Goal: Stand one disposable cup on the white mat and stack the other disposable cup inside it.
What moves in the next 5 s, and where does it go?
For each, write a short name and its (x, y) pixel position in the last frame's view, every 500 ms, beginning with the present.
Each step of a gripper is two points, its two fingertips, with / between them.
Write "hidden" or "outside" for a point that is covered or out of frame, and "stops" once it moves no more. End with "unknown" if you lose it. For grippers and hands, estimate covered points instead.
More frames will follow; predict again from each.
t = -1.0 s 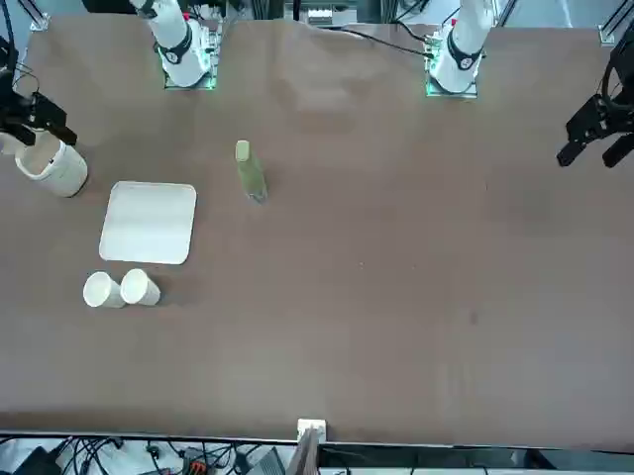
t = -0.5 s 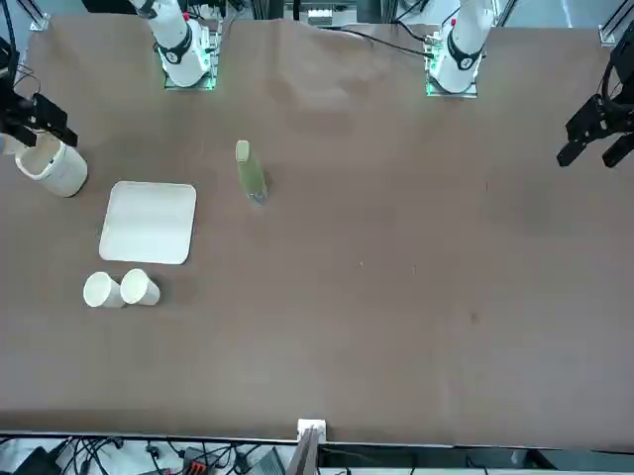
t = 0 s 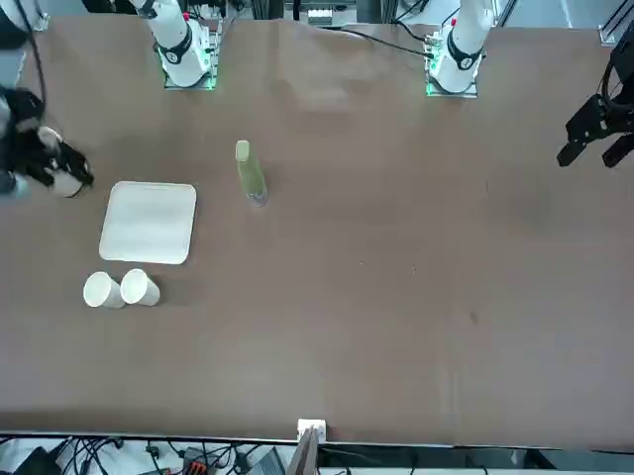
white disposable cup: (140, 287) (140, 287) (140, 287) (140, 287) (140, 287) (140, 285) (136, 258) (141, 221) (151, 218) stops
left gripper: (90, 183)/(50, 183) (124, 247)/(89, 248) (160, 283)/(128, 282) (161, 284)/(131, 283) (161, 285)/(134, 284) (154, 285)/(133, 284) (149, 259)/(128, 257) (154, 224)/(132, 222) (162, 220)/(142, 218) (170, 221)/(143, 219) (145, 235)/(113, 234)

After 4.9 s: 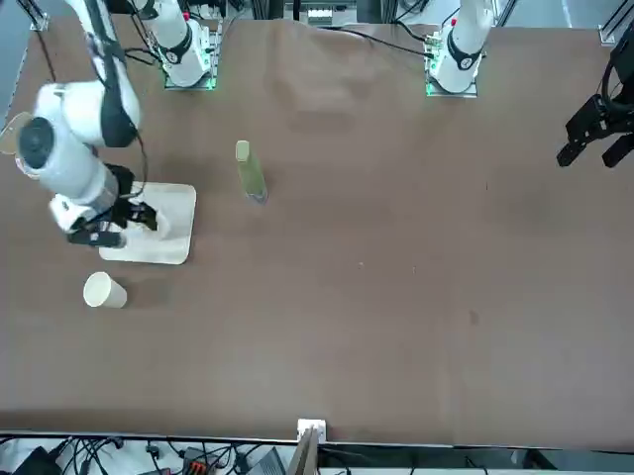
white disposable cup: (104, 290) (104, 290) (104, 290) (104, 290) (103, 289) (90, 274) (89, 247) (110, 224) (130, 202) (138, 208) (146, 214)
left gripper: (155, 228)/(123, 226) (118, 258)/(83, 257) (127, 287)/(94, 286) (127, 288)/(96, 287) (122, 288)/(96, 287) (106, 272)/(83, 271) (105, 245)/(82, 244) (125, 223)/(102, 222) (146, 201)/(123, 200) (149, 204)/(122, 202) (152, 207)/(120, 205)

